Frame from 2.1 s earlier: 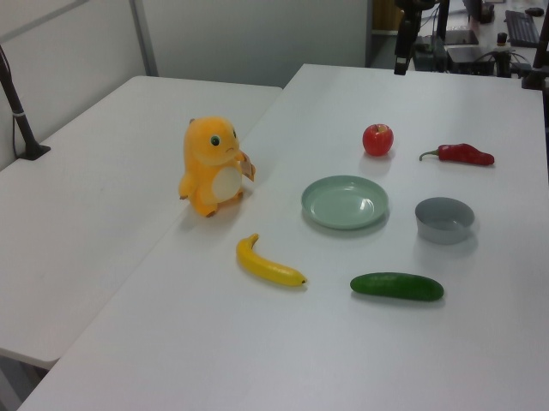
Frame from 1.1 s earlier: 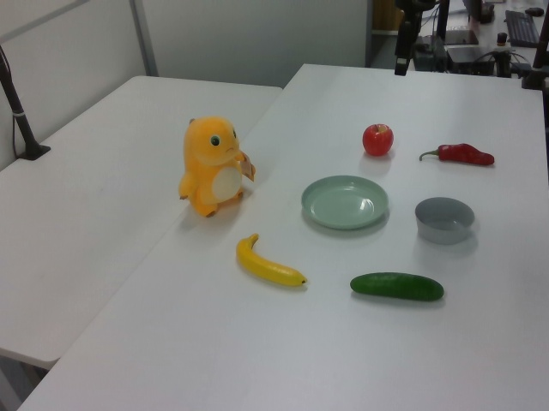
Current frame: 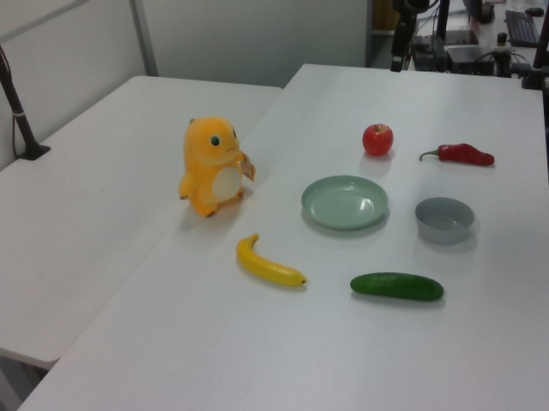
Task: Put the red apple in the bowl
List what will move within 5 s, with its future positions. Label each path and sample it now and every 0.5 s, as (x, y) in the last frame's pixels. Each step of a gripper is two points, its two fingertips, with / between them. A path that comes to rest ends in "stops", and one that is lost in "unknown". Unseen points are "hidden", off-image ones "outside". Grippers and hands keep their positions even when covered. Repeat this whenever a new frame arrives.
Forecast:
red apple: (378, 140) (378, 140) (378, 140) (378, 140) (378, 140) (378, 140) (378, 140) (378, 140) (380, 130) (383, 111) (402, 92)
gripper: (402, 56)/(395, 71) (392, 66)/(388, 81) (382, 81)/(377, 96) (379, 99)/(375, 114) (377, 115)/(373, 130) (379, 126)/(376, 143) (382, 131)/(379, 147) (382, 133)/(380, 147) (381, 129)/(380, 144) (385, 106)/(385, 120) (401, 86)/(403, 100)

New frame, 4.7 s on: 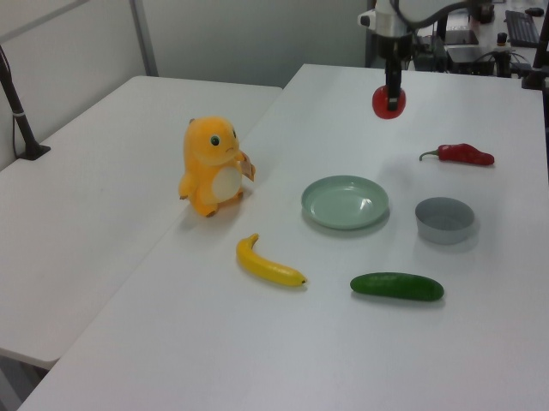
red apple: (389, 102) (415, 85) (444, 97) (457, 138) (447, 173) (441, 201) (445, 212) (448, 215) (443, 215) stops
gripper: (392, 95)/(392, 109) (415, 76)/(419, 89) (442, 90)/(452, 102) (457, 127)/(466, 142) (447, 169)/(451, 186) (442, 193)/(443, 213) (444, 198)/(443, 218) (444, 193)/(443, 217) (440, 165)/(437, 187) (426, 98)/(418, 116) (428, 43)/(414, 55)

